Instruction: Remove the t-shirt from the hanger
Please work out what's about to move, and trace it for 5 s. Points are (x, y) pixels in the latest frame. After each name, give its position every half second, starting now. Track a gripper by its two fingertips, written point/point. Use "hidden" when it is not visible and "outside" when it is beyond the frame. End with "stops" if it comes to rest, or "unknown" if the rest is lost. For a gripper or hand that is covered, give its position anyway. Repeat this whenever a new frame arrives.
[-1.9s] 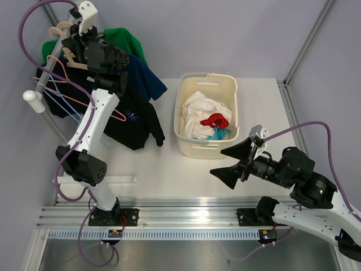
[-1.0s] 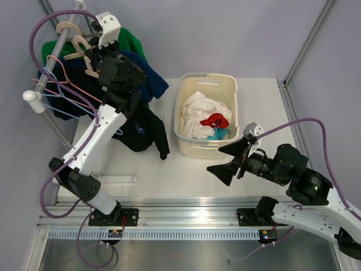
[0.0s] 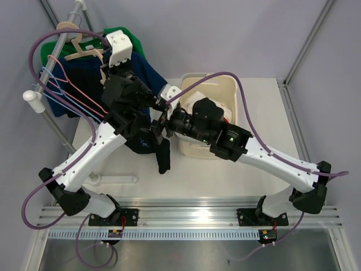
black t-shirt: (124, 117) (124, 117) (126, 119) (128, 123) (131, 134) (137, 138) (147, 134) (154, 137) stops
beige plastic hanger: (111, 88) (111, 90) (112, 91) (114, 97) (118, 108) (124, 114) (133, 113) (142, 118) (143, 119) (145, 119) (138, 116)
robot's left gripper: (103, 67)/(104, 66) (98, 69)/(99, 69) (103, 70)/(104, 70) (104, 73)/(105, 72) (100, 76)/(110, 71) (97, 94)/(125, 88) (115, 102)/(141, 105) (130, 103)/(152, 109) (140, 105)/(143, 105) (146, 105)/(149, 106) (135, 103)/(138, 104)
robot's right gripper: (140, 127)/(153, 107) (130, 121)/(137, 109) (135, 129)/(145, 115) (140, 116)/(140, 116) (144, 118)/(144, 118) (158, 127)/(158, 127) (171, 124)/(171, 124) (181, 130)/(181, 130) (182, 132)/(182, 132) (186, 148)/(199, 128) (193, 142)/(195, 141)

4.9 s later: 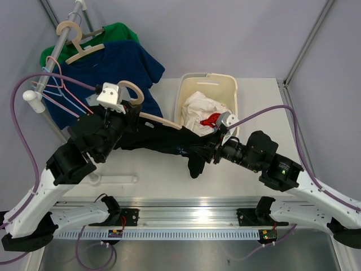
black t-shirt: (153, 137) (154, 137) (158, 139) (154, 133) (156, 136) (160, 151) (163, 154) (167, 159) (169, 162) stops
beige plastic hanger: (138, 117) (139, 114) (141, 112) (122, 106) (114, 107) (135, 112) (149, 118) (155, 135) (155, 147) (154, 150) (156, 151)
robot's left gripper: (137, 104)/(140, 104) (136, 100)/(139, 101) (142, 99)/(145, 99) (125, 90)/(128, 90) (109, 91)/(112, 91) (132, 92)/(134, 92) (147, 98)/(149, 98) (161, 124)/(163, 125) (155, 129)/(158, 130) (157, 136)/(160, 137) (159, 138)/(162, 139)
robot's right gripper: (191, 145)/(195, 139) (200, 137)/(200, 137) (207, 139)/(210, 136) (210, 140)/(210, 140) (233, 134)/(233, 134) (207, 139)/(207, 139) (215, 140)/(215, 140) (217, 155)/(232, 152) (213, 153)/(225, 138) (171, 130)/(181, 118) (155, 129)/(156, 127)

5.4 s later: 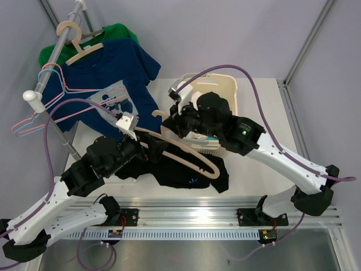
beige plastic hanger: (164, 146) (167, 130) (160, 132) (148, 126) (156, 126) (170, 124) (176, 123) (176, 120) (172, 111) (163, 89) (147, 70)
robot's left gripper: (149, 133)/(168, 142) (160, 129)/(174, 137) (176, 130)/(184, 133) (178, 124)/(179, 124) (182, 122)/(186, 122) (186, 124)/(193, 123) (186, 124)/(193, 123) (187, 124)/(192, 123) (190, 122)/(191, 121) (193, 111)/(194, 110) (166, 72)/(167, 71)
robot's right gripper: (165, 122)/(165, 122) (178, 106)/(178, 106) (171, 108)/(171, 108) (168, 109)/(168, 109) (174, 108)/(174, 108) (181, 107)/(181, 107) (186, 105)/(186, 105) (188, 104)/(188, 104) (190, 103)/(190, 103) (187, 109)/(209, 100) (228, 120)/(247, 113)

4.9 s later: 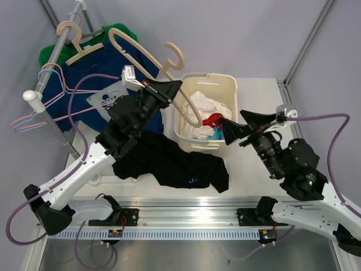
beige plastic hanger: (157, 74) (143, 70) (124, 77) (100, 78) (95, 80) (89, 80) (84, 81) (79, 81) (76, 80) (72, 79) (65, 85)
robot's left gripper: (179, 82)/(180, 81) (163, 68)/(164, 67) (146, 78)/(146, 77) (117, 72)/(117, 71) (105, 73)/(104, 72) (89, 71)/(88, 69) (87, 71)/(86, 70) (88, 71)/(87, 69) (88, 70)/(87, 68) (87, 73)/(85, 70) (100, 84)/(94, 65)
robot's right gripper: (219, 117)/(240, 110) (222, 123)/(239, 115) (218, 125)/(235, 116) (216, 126)/(233, 116) (213, 127)/(230, 117) (212, 128)/(230, 118) (213, 128)/(230, 118) (213, 128)/(230, 118) (213, 128)/(230, 118) (215, 129)/(232, 119) (213, 131)/(229, 120)

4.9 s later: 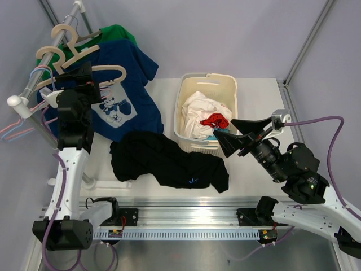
black t-shirt: (169, 162) (169, 162) (169, 162) (169, 162) (169, 162) (166, 146) (161, 112) (183, 87) (210, 82) (204, 91) (198, 104)
beige plastic hanger: (69, 79) (67, 86) (73, 85) stops
robot's left gripper: (96, 82)/(88, 63) (130, 101)/(133, 87) (154, 131)/(168, 132) (149, 158)/(157, 170) (145, 162)/(152, 176) (143, 161)/(151, 173) (127, 157)/(131, 173) (148, 155)/(156, 165) (157, 156)/(165, 163) (156, 156)/(163, 165) (155, 157)/(162, 165)
robot's right gripper: (214, 130)/(231, 120) (206, 133)/(223, 121) (193, 148)/(210, 136) (181, 160)/(198, 149) (157, 166)/(172, 153) (161, 167)/(166, 162) (154, 118)/(154, 118) (201, 37)/(201, 37) (205, 56)/(205, 56) (200, 46)/(200, 46) (211, 79)/(211, 79)

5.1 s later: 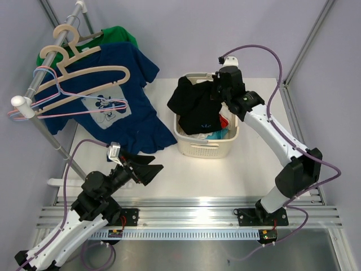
robot's left gripper: (155, 157)/(162, 165) (153, 157)/(162, 164) (152, 157)/(161, 164) (152, 156)/(161, 164) (151, 157)/(161, 163) (150, 157)/(160, 163) (150, 157)/(160, 163) (148, 156)/(158, 162) (149, 153)/(161, 158) (153, 127)/(170, 129) (148, 65)/(173, 65)
robot's right gripper: (213, 90)/(213, 90) (204, 113)/(204, 113) (203, 112)/(212, 114) (194, 94)/(206, 95) (171, 100)/(182, 96) (170, 104)/(178, 100) (179, 99)/(179, 99) (210, 102)/(210, 102) (208, 109)/(216, 109) (211, 92)/(230, 93) (198, 121)/(211, 124)

